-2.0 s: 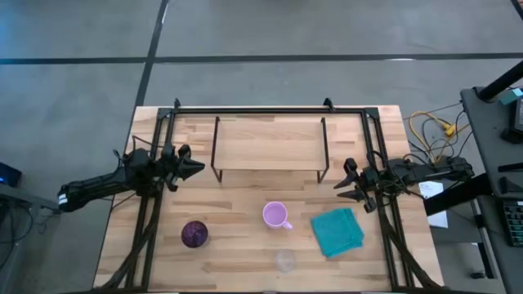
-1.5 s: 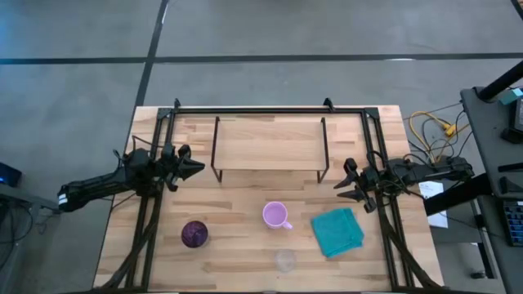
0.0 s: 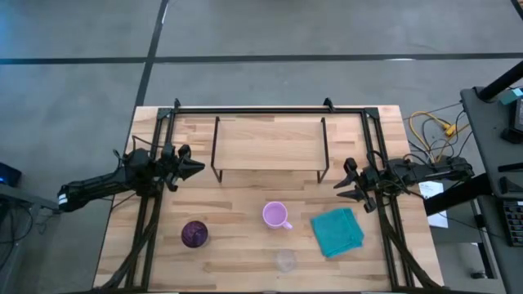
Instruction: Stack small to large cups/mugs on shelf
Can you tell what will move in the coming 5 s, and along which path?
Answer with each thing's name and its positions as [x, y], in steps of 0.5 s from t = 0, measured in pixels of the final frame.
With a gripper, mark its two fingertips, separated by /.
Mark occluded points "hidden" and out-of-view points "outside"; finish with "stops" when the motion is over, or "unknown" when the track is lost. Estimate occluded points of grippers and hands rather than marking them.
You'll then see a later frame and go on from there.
robot's left gripper: [204, 166]/[203, 167] [204, 166]/[203, 167] [204, 165]/[203, 166] [199, 145]/[198, 146] [171, 130]/[170, 131] [184, 139]/[184, 141] [176, 135]/[175, 137] [192, 142]/[192, 143] [193, 138]/[192, 139] [190, 136]/[189, 137] [185, 134]/[184, 136]
robot's right gripper: [336, 194]/[334, 188] [334, 188]/[332, 182] [334, 188]/[332, 182] [334, 188]/[332, 183] [334, 189]/[332, 184] [362, 168]/[358, 162] [349, 156]/[346, 149] [316, 175]/[315, 168] [302, 208]/[303, 203] [300, 235]/[302, 229] [294, 254]/[297, 249]

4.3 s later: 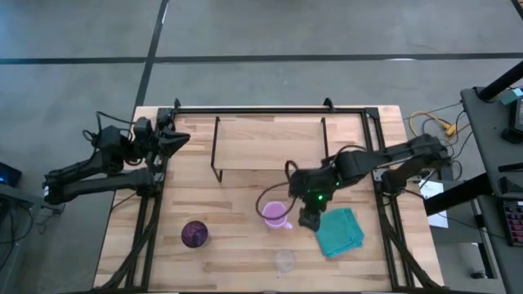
clear plastic cup: [285, 261] [285, 261] [285, 261] [285, 261] [285, 261] [285, 261] [285, 261] [282, 249] [278, 233] [279, 203] [291, 170]
robot's left gripper: [190, 136]/[190, 137] [189, 135]/[188, 137] [174, 134]/[174, 136] [156, 134]/[155, 136] [152, 135]/[151, 136] stops
robot's right gripper: [301, 226]/[302, 221] [299, 250]/[303, 245] [280, 259]/[284, 255] [283, 255]/[285, 252] [285, 254]/[287, 250] [290, 254]/[292, 250] [292, 253]/[294, 249] [292, 251]/[292, 250] [293, 230]/[293, 230] [291, 197]/[291, 197] [303, 154]/[303, 154]

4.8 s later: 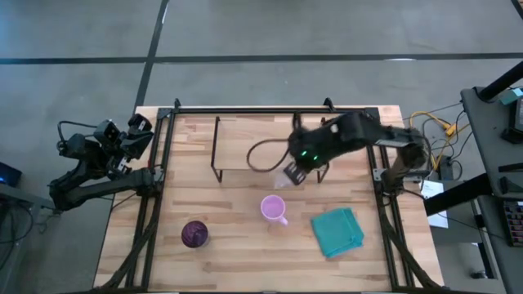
clear plastic cup: [284, 177] [302, 160] [313, 155] [310, 154] stops
robot's right gripper: [297, 165]/[297, 165] [315, 145]/[315, 145] [328, 145]/[328, 145] [322, 143]/[322, 143] [318, 143]/[318, 143] [318, 142]/[318, 142] [317, 142]/[317, 142] [315, 142]/[318, 139] [307, 135]/[310, 133] [302, 135]/[304, 133] [291, 185]/[292, 184]

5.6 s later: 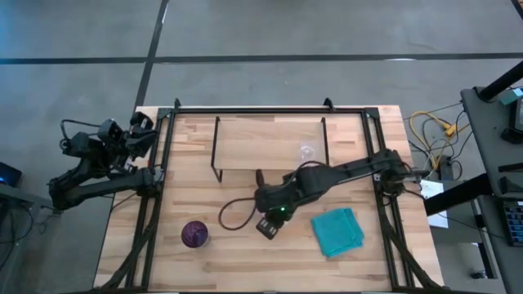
robot's left gripper: [156, 133]/[156, 134] [155, 132]/[155, 134] [152, 134]/[151, 135] [147, 134]/[146, 136] [142, 134]/[141, 136] [142, 134]/[141, 136] [142, 134]/[141, 136] [142, 134]/[141, 136] [137, 133]/[136, 135] stops
robot's right gripper: [270, 224]/[271, 223] [267, 227]/[267, 226] [267, 222]/[267, 221] [271, 217]/[272, 216] [273, 218]/[274, 217] stops

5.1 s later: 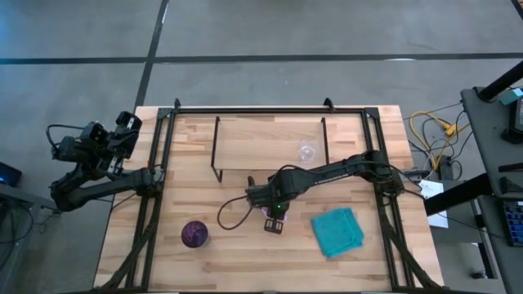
lavender mug: [274, 207] [274, 206] [270, 194] stops
robot's right gripper: [274, 215]/[275, 213] [274, 213]/[274, 211] [276, 200]/[276, 198] [264, 196]/[265, 194] [263, 196]/[264, 194] [262, 196]/[263, 193] [259, 193]/[259, 191] [262, 196]/[263, 190] [265, 206]/[268, 198] stops

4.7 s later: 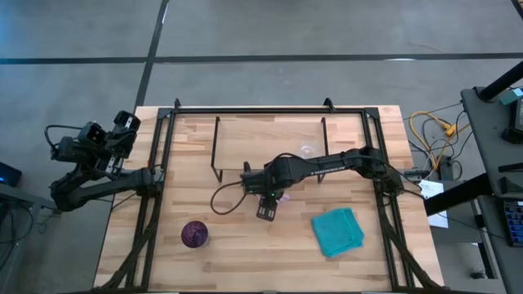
lavender mug: [271, 194] [271, 194] [272, 195] [272, 195] [272, 195] [272, 193] [272, 191] [271, 189] hidden hidden [275, 151]
robot's right gripper: [266, 204]/[269, 196] [263, 205]/[265, 197] [266, 206]/[268, 199] [267, 205]/[269, 199] [267, 205]/[269, 199] [268, 202]/[268, 202] [264, 199]/[264, 199] [262, 195]/[262, 195] [261, 171]/[261, 171] [264, 158]/[264, 158] [266, 150]/[267, 150]

